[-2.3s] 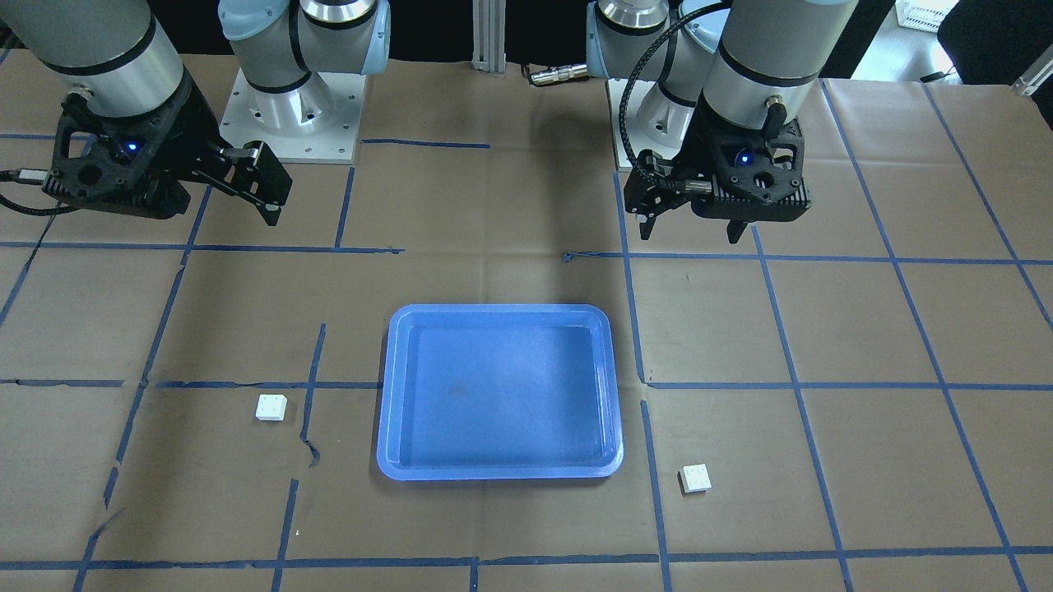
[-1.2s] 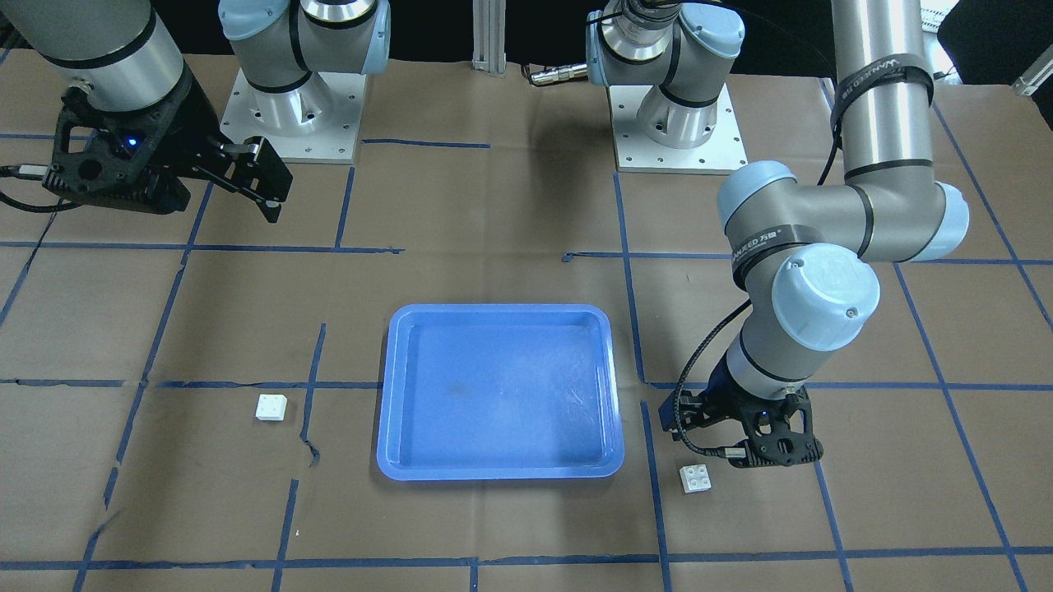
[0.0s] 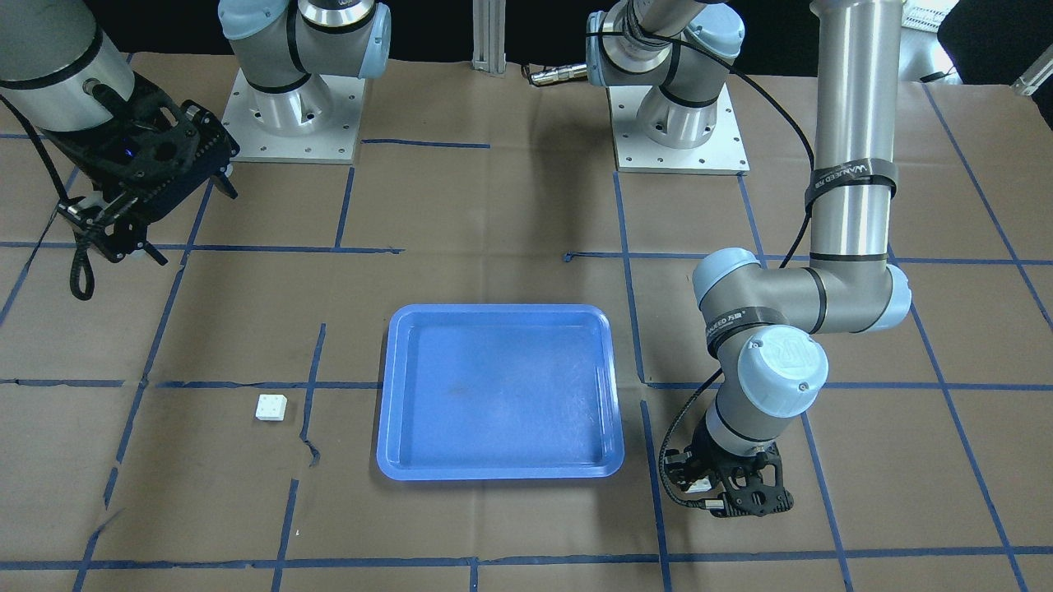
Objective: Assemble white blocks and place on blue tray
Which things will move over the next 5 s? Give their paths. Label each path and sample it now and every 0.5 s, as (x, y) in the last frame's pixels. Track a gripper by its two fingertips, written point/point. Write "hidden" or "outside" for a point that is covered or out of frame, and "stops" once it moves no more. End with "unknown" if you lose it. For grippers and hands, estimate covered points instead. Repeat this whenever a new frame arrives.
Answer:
white block: (271, 408) (271, 408) (271, 408) (271, 408) (271, 408) (271, 408) (271, 409) (271, 411) (271, 413) (276, 408) (305, 401)
white block: (694, 479) hidden hidden (541, 368) (527, 375) (513, 382) (503, 386) hidden hidden hidden (507, 380)
robot's left gripper: (711, 483)/(683, 486) (701, 457)/(676, 457) (604, 397)/(580, 389) (548, 382)/(536, 363) (519, 399)/(519, 378) (500, 394)/(501, 373) (501, 392)/(503, 371) (503, 392)/(505, 370) (503, 399)/(506, 355) (513, 355)/(515, 296) (554, 264)/(547, 201)
robot's right gripper: (231, 198)/(167, 257) (205, 227)/(174, 299) (238, 278)/(218, 344) (268, 335)/(251, 394) (281, 374)/(266, 431) (278, 381)/(263, 436) (269, 390)/(255, 433) (273, 393)/(260, 433) (274, 404)/(267, 426) (270, 406)/(264, 428) (311, 388)/(305, 411)

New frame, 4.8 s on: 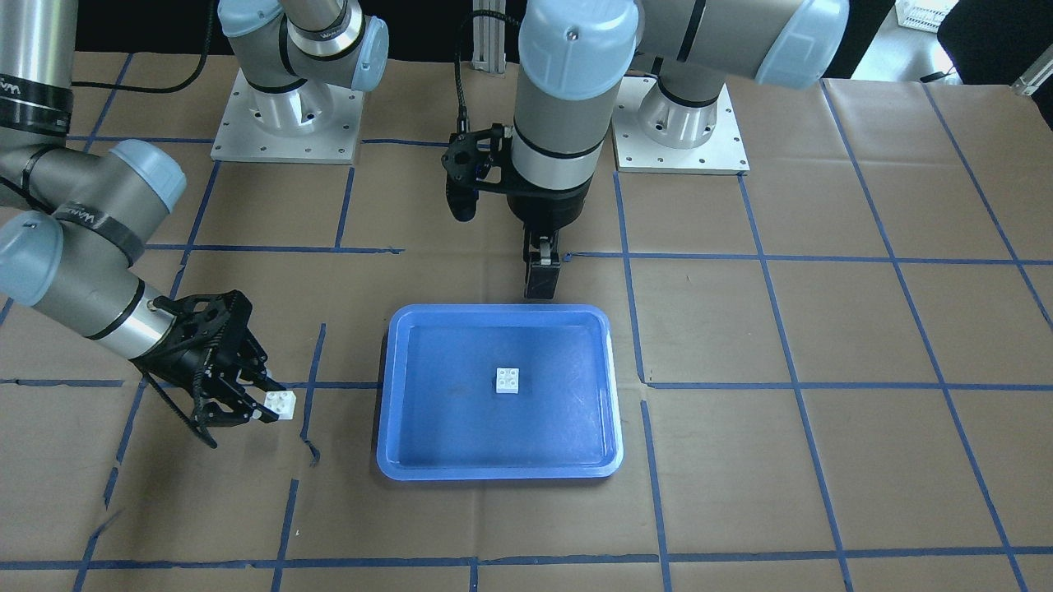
white block: (280, 405) (357, 394) (433, 383) (465, 382) (474, 384) (479, 383) stops
robot's left gripper: (534, 294)/(533, 231) (623, 239)/(593, 177) (720, 229)/(645, 194) (758, 211)/(674, 199) (767, 222)/(681, 212) (783, 223)/(696, 215) (792, 223)/(705, 215) stops
robot's right gripper: (285, 397)/(279, 419) (379, 370)/(376, 392) (448, 368)/(446, 390) (467, 375)/(466, 397) (476, 377)/(475, 398) (484, 373)/(484, 393) stops

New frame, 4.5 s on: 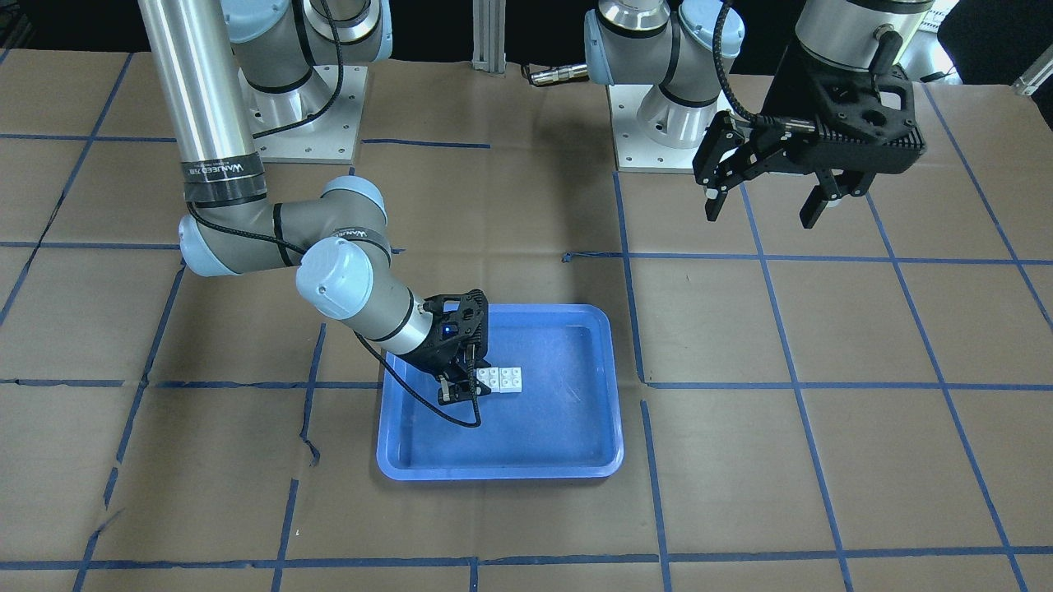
robot's right gripper: (488, 371)/(487, 392) (488, 373)/(488, 394) (489, 374)/(488, 395) (488, 373)/(487, 394) (488, 374)/(487, 394) (488, 373)/(487, 394) (487, 367)/(486, 399) (485, 362)/(481, 413) (456, 348)/(437, 408) (404, 321)/(350, 370) (330, 246)/(252, 270)

